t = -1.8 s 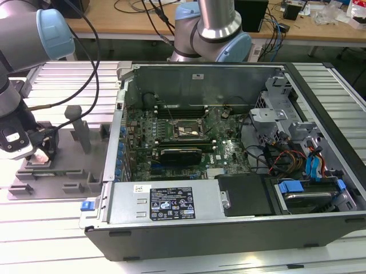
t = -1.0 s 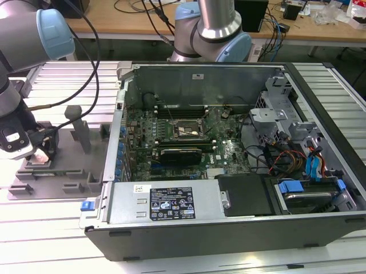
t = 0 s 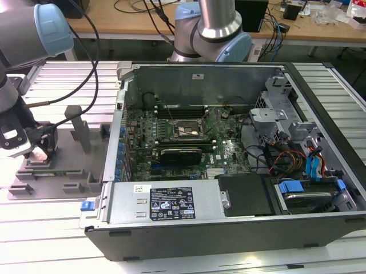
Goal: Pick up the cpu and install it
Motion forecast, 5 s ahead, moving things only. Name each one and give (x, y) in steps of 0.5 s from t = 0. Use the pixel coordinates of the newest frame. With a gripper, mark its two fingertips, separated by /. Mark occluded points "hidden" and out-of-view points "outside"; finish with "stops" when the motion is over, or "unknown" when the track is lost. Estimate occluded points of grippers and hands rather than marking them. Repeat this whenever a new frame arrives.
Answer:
square silver CPU: (37, 154) (35, 151) (33, 148) (31, 146) (30, 144) (29, 143) (28, 141) (26, 139) (25, 138) (25, 136) (23, 134)
gripper: (54, 157)/(35, 158) (53, 156)/(34, 157) (50, 151)/(31, 152) (48, 149)/(28, 149) (48, 148)/(28, 148) (47, 147)/(27, 148) (46, 145)/(25, 146) (45, 144)/(24, 144) (44, 143)/(24, 143) stops

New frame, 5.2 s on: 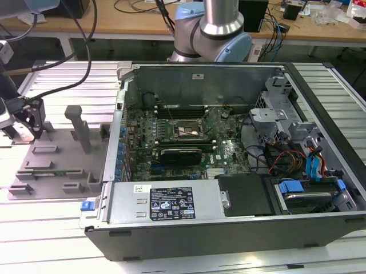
square silver CPU: (22, 134) (19, 129) (16, 125) (13, 121) (10, 117) (7, 113) (5, 110) (3, 107) (1, 103) (0, 101) (0, 100)
gripper: (42, 139)/(21, 140) (39, 135)/(18, 135) (37, 130)/(14, 131) (34, 127)/(12, 127) (31, 122)/(8, 122) (29, 118)/(5, 119) (27, 115)/(3, 115) (25, 111)/(0, 112) (23, 109)/outside (22, 107)/outside (21, 105)/outside

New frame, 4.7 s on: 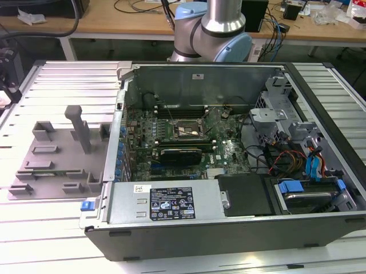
square silver CPU: (0, 100) (0, 100) (0, 99) (1, 99) (2, 99) (6, 99) (10, 99) (15, 99) (19, 99) (25, 99) (31, 99)
gripper: (21, 105)/outside (21, 105)/outside (22, 105)/outside (23, 105)/outside (25, 105)/(0, 106) (29, 105)/(4, 105) (32, 105)/(7, 105) (37, 105)/(12, 105) (40, 105)/(16, 105) (46, 105)/(22, 105) (51, 104)/(27, 105)

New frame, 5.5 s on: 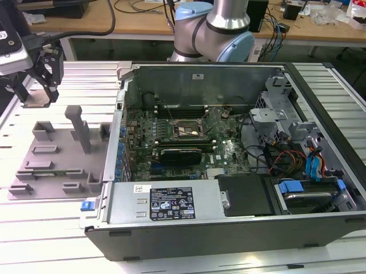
square silver CPU: (37, 99) (42, 99) (46, 99) (51, 99) (55, 99) (59, 98) (62, 98) (66, 98) (70, 98) (73, 98) (77, 98)
gripper: (57, 104)/(33, 105) (61, 104)/(36, 105) (64, 104)/(40, 105) (69, 104)/(45, 104) (74, 104)/(50, 104) (77, 104)/(53, 104) (80, 104)/(57, 104) (83, 104)/(59, 104) (87, 103)/(63, 104) (87, 103)/(64, 103) (91, 103)/(67, 103)

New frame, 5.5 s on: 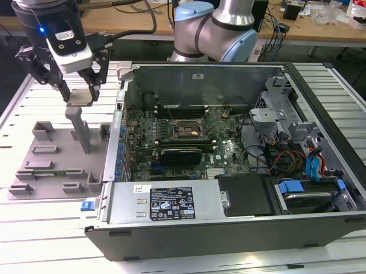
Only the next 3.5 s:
square silver CPU: (80, 98) (88, 97) (95, 97) (101, 97) (107, 96) (111, 96) (115, 96) (120, 96)
gripper: (96, 103)/(73, 103) (104, 102)/(81, 103) (112, 102)/(88, 103) (117, 102)/(93, 103) (123, 102)/(100, 102) (126, 102)/(103, 102) (130, 102)/(107, 102) (134, 102)/(111, 102)

